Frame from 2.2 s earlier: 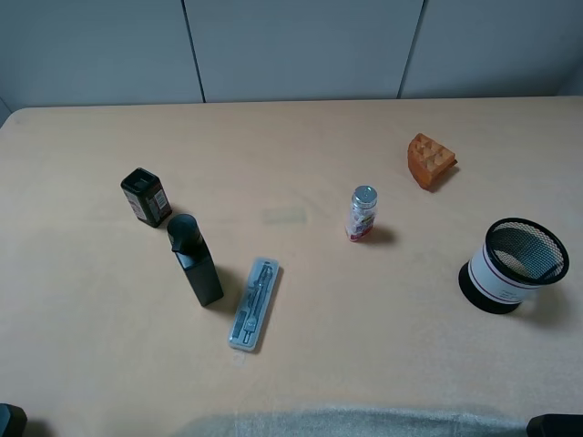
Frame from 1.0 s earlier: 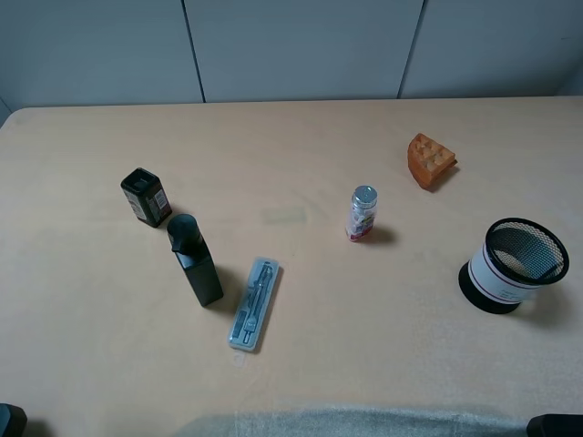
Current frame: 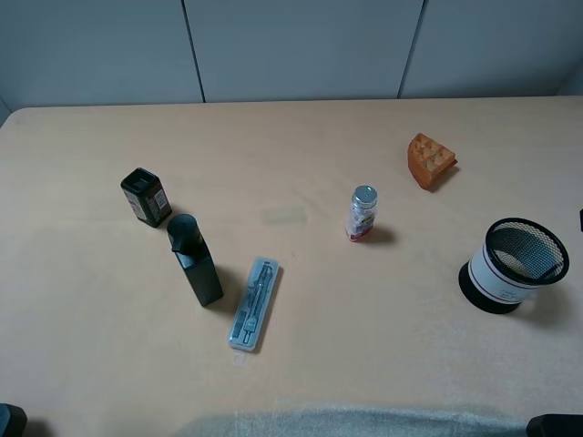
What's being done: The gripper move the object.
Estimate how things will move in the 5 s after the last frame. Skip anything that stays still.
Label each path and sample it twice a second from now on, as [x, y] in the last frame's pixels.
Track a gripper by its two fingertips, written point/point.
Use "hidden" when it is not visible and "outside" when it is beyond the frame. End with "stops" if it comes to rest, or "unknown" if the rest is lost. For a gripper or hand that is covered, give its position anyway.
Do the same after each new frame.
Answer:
black mesh pen cup with white label: [514, 266] [514, 266] [514, 266] [514, 266] [514, 266] [514, 266] [514, 265] [517, 262] [520, 259] [534, 228] [546, 179]
black robot gripper: [581, 230]/[581, 255] [559, 233]/[581, 256] [540, 234]/[581, 256] [523, 248]/[581, 269] [513, 264]/[581, 285] [512, 271]/[577, 292] [524, 276]/[555, 288] [534, 278]/[545, 283] [537, 275]/[549, 280] [557, 243]/[566, 249] [576, 191]/[578, 197]

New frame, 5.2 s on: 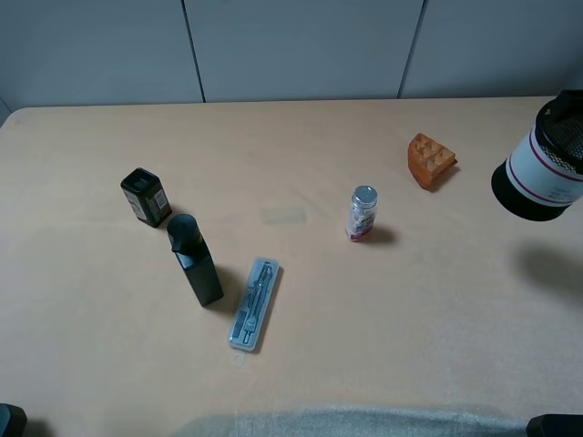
black mesh pen cup with white label: [551, 159] [493, 124] [435, 88] [378, 52] [305, 70] [243, 92] [213, 112] [194, 137] [199, 158] [206, 172] [209, 177]
black robot gripper: [581, 170]/[581, 176] [524, 133]/[528, 138] [465, 95]/[472, 100] [406, 58]/[417, 63] [333, 72]/[345, 75] [270, 93]/[280, 94] [237, 118]/[246, 119] [218, 145]/[225, 144] [223, 166]/[229, 164] [224, 172]/[236, 167] [220, 173]/[243, 162]

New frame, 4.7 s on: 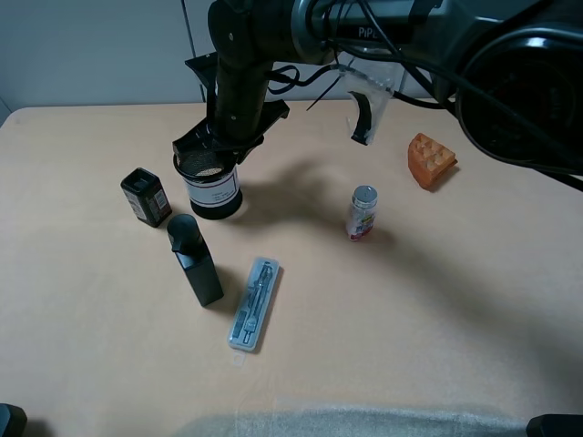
black robot gripper: [223, 171]/[239, 164] [217, 175]/[246, 160] [209, 159]/[244, 143] [212, 131]/[264, 109] [216, 102]/[284, 76] [218, 45]/[297, 20] [287, 43]/[374, 7] [381, 51]/[479, 9] [503, 113]/[581, 46] outside outside

